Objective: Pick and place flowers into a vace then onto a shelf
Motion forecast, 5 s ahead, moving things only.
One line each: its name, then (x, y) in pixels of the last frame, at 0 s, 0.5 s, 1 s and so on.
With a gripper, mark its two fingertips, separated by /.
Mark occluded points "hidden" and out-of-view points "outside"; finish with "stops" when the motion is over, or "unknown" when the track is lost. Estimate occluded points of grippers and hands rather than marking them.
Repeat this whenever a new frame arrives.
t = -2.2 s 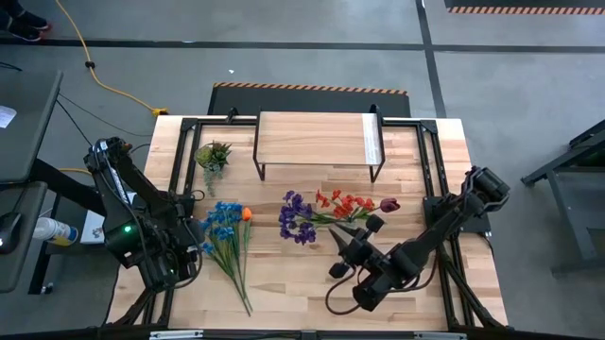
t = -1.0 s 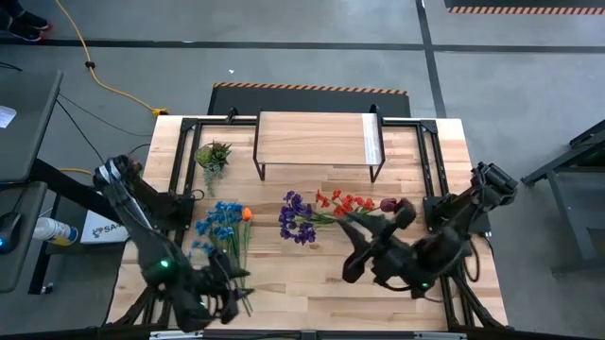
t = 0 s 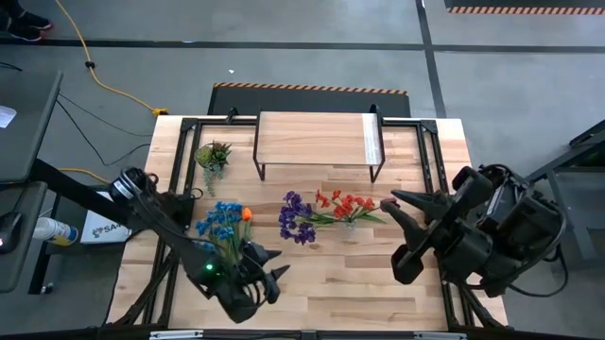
purple flower bunch: (302, 218) (302, 218) (302, 218) (302, 215) (302, 213) (302, 210) (303, 207) (303, 204) (308, 199) (314, 201) (319, 203)
robot's left gripper: (281, 253)/(290, 267) (294, 256)/(303, 267) (314, 239)/(323, 249) (318, 228)/(328, 238) (322, 217)/(332, 227) (325, 212)/(335, 222) (328, 208)/(338, 218) (328, 208)/(338, 218) (335, 207)/(342, 216) (340, 214)/(341, 216) (345, 218)/(346, 220)

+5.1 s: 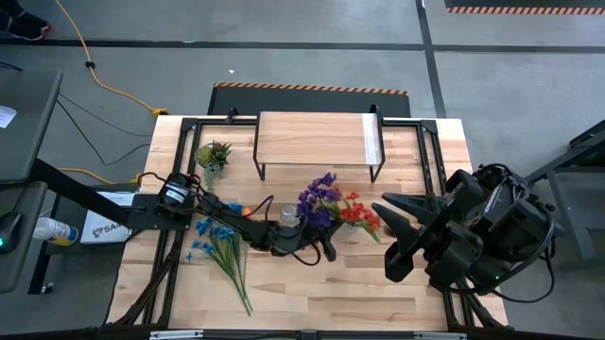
robot's left gripper: (345, 218)/(346, 220) (344, 219)/(345, 222) (344, 222)/(346, 225) (344, 223)/(345, 226) (342, 225)/(344, 229) (342, 225)/(345, 229) (336, 224)/(339, 228) (325, 228)/(327, 232) (315, 236)/(318, 241) (301, 249)/(303, 254) (262, 263)/(263, 269)
robot's right gripper: (373, 204)/(379, 196) (373, 204)/(379, 195) (373, 205)/(379, 196) (373, 205)/(379, 196) (373, 205)/(379, 196) (373, 204)/(379, 195) (373, 204)/(379, 195) (371, 203)/(377, 195) (368, 199)/(374, 191) (368, 199)/(374, 191) (357, 227)/(362, 218)

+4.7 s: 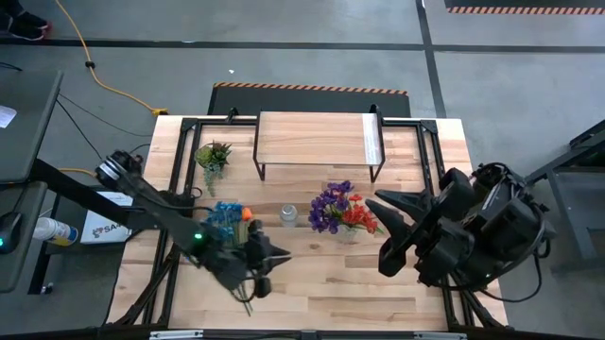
robot's left gripper: (290, 255)/(291, 260) (246, 276)/(246, 282) (215, 283)/(216, 288) (214, 278)/(217, 280) (222, 285)/(226, 286) (227, 288)/(231, 288) (236, 290)/(239, 290) (229, 294)/(237, 294) (226, 278)/(234, 278) (228, 283)/(235, 283) (229, 283)/(236, 282)
robot's right gripper: (367, 201)/(372, 193) (350, 250)/(354, 241) (331, 265)/(335, 256) (333, 236)/(338, 229) (353, 211)/(359, 203) (359, 211)/(364, 203) (366, 211)/(371, 203) (366, 213)/(371, 205) (369, 219)/(374, 211) (371, 224)/(376, 216) (371, 224)/(376, 216)

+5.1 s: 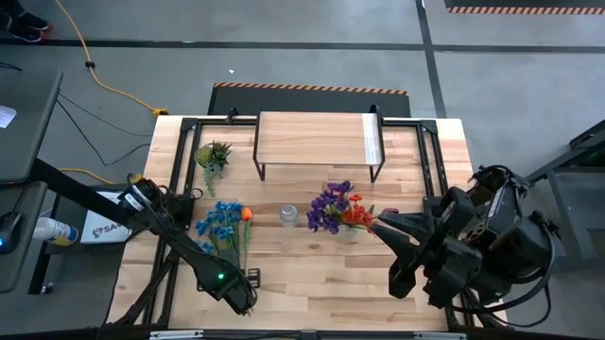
branching blue flower spray: (220, 248) (220, 248) (232, 246) (232, 246) (221, 241) (230, 222) (247, 205) (264, 189) (269, 173) (256, 163) (249, 159)
compact blue flower bunch: (233, 237) (233, 237) (247, 234) stops
orange tulip: (246, 246) (246, 246) (265, 249) stops
robot's left gripper: (229, 283)/(237, 282) (229, 283)/(236, 283) (231, 283)/(232, 283) (229, 283)/(230, 283) (221, 278)/(222, 278) (227, 266)/(228, 266) (247, 249)/(248, 250) (263, 231)/(264, 232) (268, 206)/(269, 206) (264, 193)/(265, 194) (264, 189)/(265, 189)
robot's right gripper: (371, 224)/(376, 216) (371, 224)/(376, 216) (371, 224)/(376, 216) (371, 224)/(376, 216) (371, 224)/(376, 215) (371, 223)/(376, 215) (371, 223)/(376, 215) (371, 223)/(376, 215) (371, 222)/(376, 213) (371, 222)/(376, 213) (364, 208)/(369, 200)

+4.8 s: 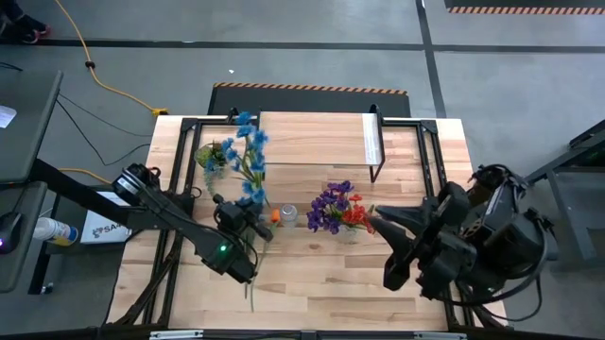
branching blue flower spray: (249, 161) (251, 159) (253, 159) (256, 160) (258, 161) (261, 160) (265, 161) (270, 165) stops
robot's left gripper: (263, 191)/(264, 191) (268, 188)/(269, 188) (269, 189)/(270, 189) (273, 189)/(274, 189) (276, 188)/(277, 188) (277, 189)/(278, 189) (280, 192)/(281, 193) (282, 197)/(283, 197) stops
robot's right gripper: (367, 215)/(372, 207) (359, 200)/(365, 192) stops

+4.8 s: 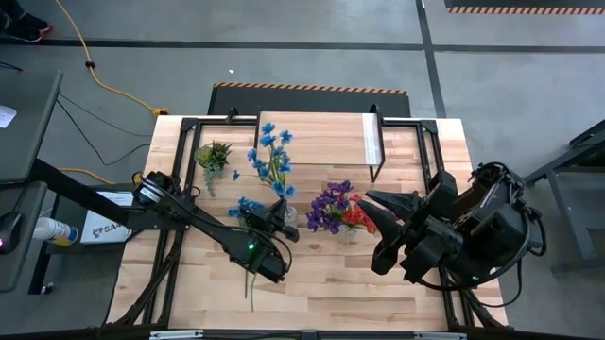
branching blue flower spray: (271, 168) (271, 169) (275, 171) (276, 171) (282, 181) stops
robot's left gripper: (283, 199)/(286, 200) (283, 199)/(286, 201) (284, 201)/(287, 202) (284, 201)/(287, 202) (280, 199)/(291, 204) (281, 201)/(295, 207) (277, 215)/(291, 223) (263, 246)/(275, 257) (250, 254)/(263, 262) (251, 253)/(265, 260) (258, 249)/(272, 256)

